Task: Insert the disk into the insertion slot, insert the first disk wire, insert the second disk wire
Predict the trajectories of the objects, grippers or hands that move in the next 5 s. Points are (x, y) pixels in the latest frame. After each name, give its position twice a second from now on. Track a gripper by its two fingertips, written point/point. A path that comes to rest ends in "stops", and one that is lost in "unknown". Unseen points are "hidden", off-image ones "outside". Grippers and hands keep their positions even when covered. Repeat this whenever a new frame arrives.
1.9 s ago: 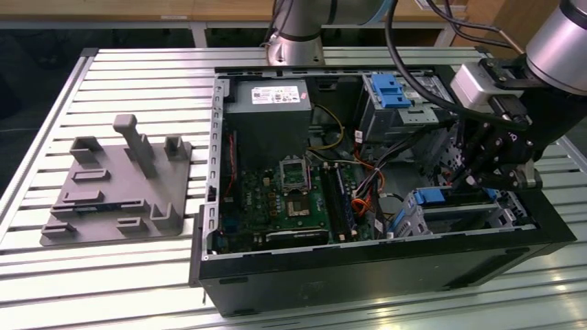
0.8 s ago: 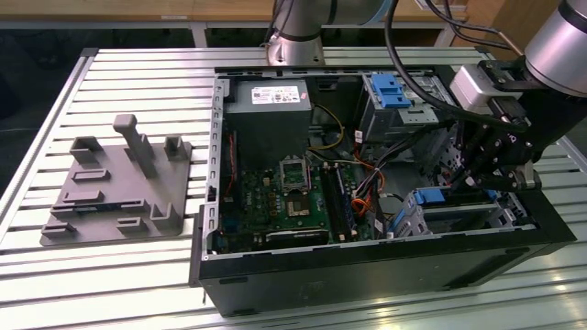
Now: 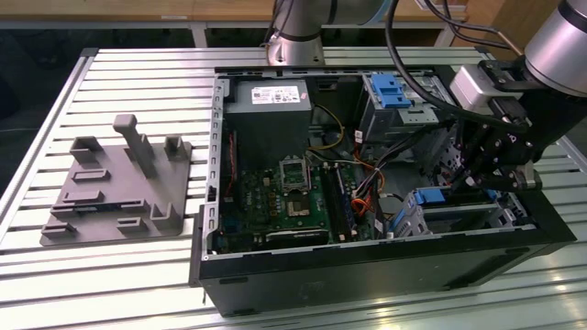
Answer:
gripper: (455, 186)/(456, 189) (455, 186)/(457, 190) (455, 187)/(457, 190) (456, 187)/(457, 190) (455, 188)/(457, 191) (455, 189)/(457, 192) (456, 190)/(457, 193) (456, 190)/(458, 194) (457, 179)/(466, 194) (462, 162)/(479, 190) (471, 151)/(490, 179)

